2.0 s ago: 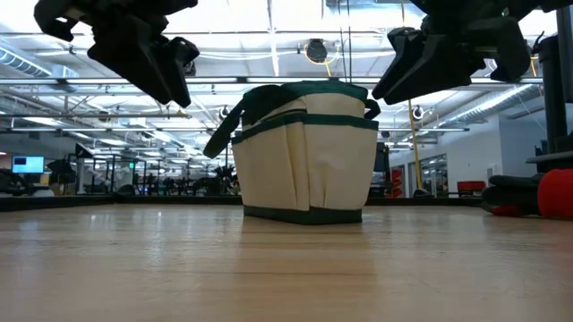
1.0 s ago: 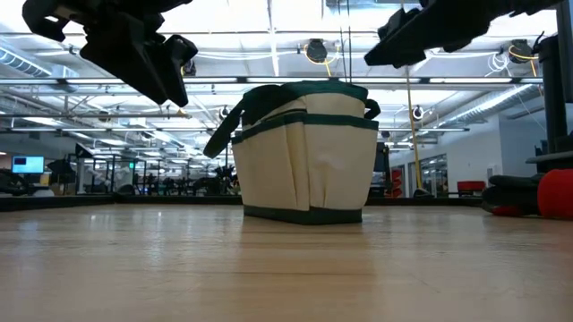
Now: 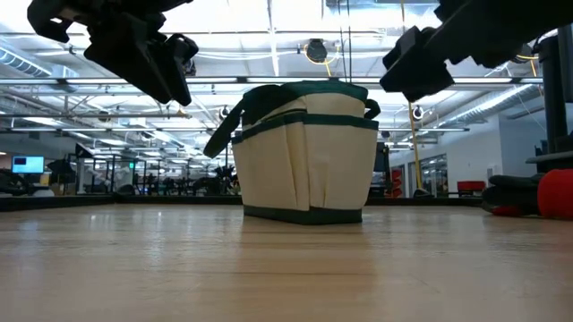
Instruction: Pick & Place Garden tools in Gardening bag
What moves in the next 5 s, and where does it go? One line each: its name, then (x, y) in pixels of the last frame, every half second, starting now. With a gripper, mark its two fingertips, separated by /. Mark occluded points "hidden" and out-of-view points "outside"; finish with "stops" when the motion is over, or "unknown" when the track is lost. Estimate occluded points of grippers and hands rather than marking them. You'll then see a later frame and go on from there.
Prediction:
wooden-handled trowel: hidden hidden hidden hidden hidden hidden (546, 235) (443, 97) (364, 39) (324, 45) (304, 67)
robot's left gripper: (190, 103)/(171, 100) (201, 94)/(180, 94) (203, 97)/(185, 96) (204, 97)/(184, 96) (203, 97)/(184, 96) (203, 97)/(184, 96) (203, 97)/(184, 96) (204, 97)/(184, 96) (204, 96)/(184, 96) (204, 96)/(184, 96) (211, 89)/(192, 89)
robot's right gripper: (439, 69)/(398, 96) (520, 47)/(451, 92) outside/(522, 126) outside outside outside outside/(570, 246) (464, 98)/(443, 106) (347, 36)/(346, 42) (311, 37)/(312, 43) (298, 59)/(301, 65)

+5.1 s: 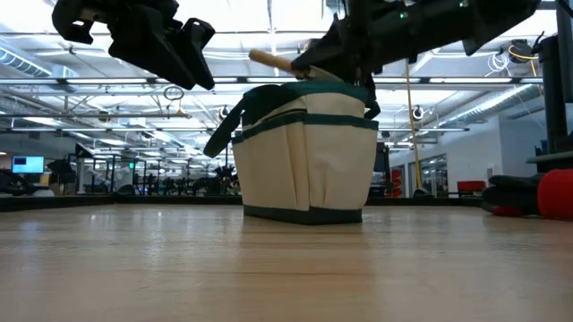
wooden-handled trowel: (300, 72) (297, 88) hidden hidden hidden hidden hidden hidden hidden hidden hidden
robot's left gripper: (214, 86)/(195, 86) (239, 67)/(230, 73) (274, 72)/(265, 84) (291, 98)/(282, 114) (290, 103)/(287, 109) (289, 105)/(285, 112) (285, 112)/(280, 119) (280, 91)/(273, 96) (295, 129)/(288, 133) (291, 145)/(282, 148) (298, 142)/(281, 150)
robot's right gripper: (297, 70)/(300, 76) (302, 93)/(306, 98) (305, 99)/(309, 105) (307, 103)/(311, 109) (307, 104)/(311, 110) (307, 103)/(310, 109) (306, 82)/(309, 92) (316, 30)/(317, 42) (318, 36)/(319, 48) (319, 40)/(320, 51) (320, 42)/(320, 52)

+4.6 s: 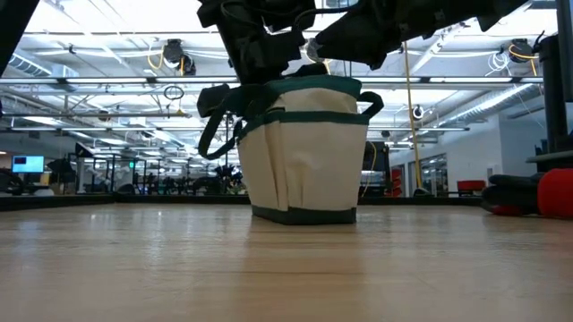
robot's left gripper: (294, 143)/(282, 148) (298, 143)/(281, 150) (294, 112)/(283, 118) (275, 63)/(268, 65) (237, 60)/(228, 57) (167, 42)/(153, 32) outside outside outside outside outside
robot's right gripper: (319, 41)/(320, 52) (320, 42)/(320, 52) (325, 49)/(325, 59) (334, 46)/(331, 58) (339, 50)/(335, 62) (335, 42)/(330, 50) (333, 36)/(327, 42) stops

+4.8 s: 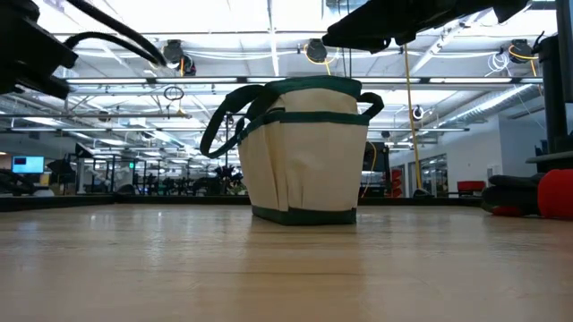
green spray bottle: hidden hidden hidden hidden hidden (9, 112) (65, 57) (171, 35) (253, 38) (287, 62) (302, 87)
robot's left gripper: outside outside outside outside outside (7, 160)/(3, 160) (138, 70)/(136, 70) (230, 19)/(229, 19) (280, 18)/(281, 19) (293, 50)/(293, 51) (297, 74)/(297, 75)

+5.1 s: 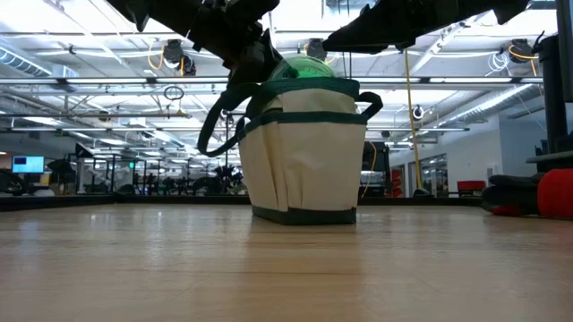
cream and green gardening bag: (300, 148) (292, 147) (284, 145) (276, 143) stops
green spray bottle: (302, 92) (294, 102) (286, 107) hidden hidden hidden hidden hidden hidden hidden hidden
robot's left gripper: (297, 76)/(297, 77) (290, 93)/(290, 94) (287, 106)/(287, 107) (279, 120)/(279, 122) (280, 120)/(275, 128) (281, 84)/(277, 95) (270, 111)/(270, 111) (274, 113)/(274, 113) (273, 106)/(273, 106) (278, 114)/(278, 114) (282, 150)/(282, 150)
robot's right gripper: (333, 43)/(327, 47) (333, 43)/(327, 47) (333, 43)/(327, 47) (333, 43)/(327, 47) (333, 42)/(327, 47) (333, 42)/(327, 47) (331, 37)/(326, 44) (333, 43)/(328, 49) (340, 58)/(335, 65) stops

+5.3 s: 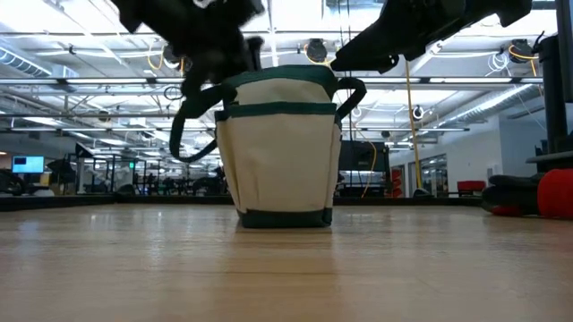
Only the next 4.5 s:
robot's left gripper: (282, 104)/(282, 104) (282, 66)/(282, 66) (284, 95)/(284, 95) (278, 94)/(277, 94) (282, 30)/(281, 30) (273, 31)/(272, 31) (273, 38)/(272, 38) (272, 49)/(272, 49) (269, 58)/(268, 59) (266, 63)/(265, 63)
robot's right gripper: (341, 60)/(336, 67) (341, 59)/(336, 67) (341, 60)/(336, 68) (343, 52)/(338, 62) (430, 106)/(430, 114) (507, 146)/(516, 145) (537, 172)/(545, 169) (538, 154)/(543, 149) (547, 163)/(553, 157) (558, 186)/(557, 181)

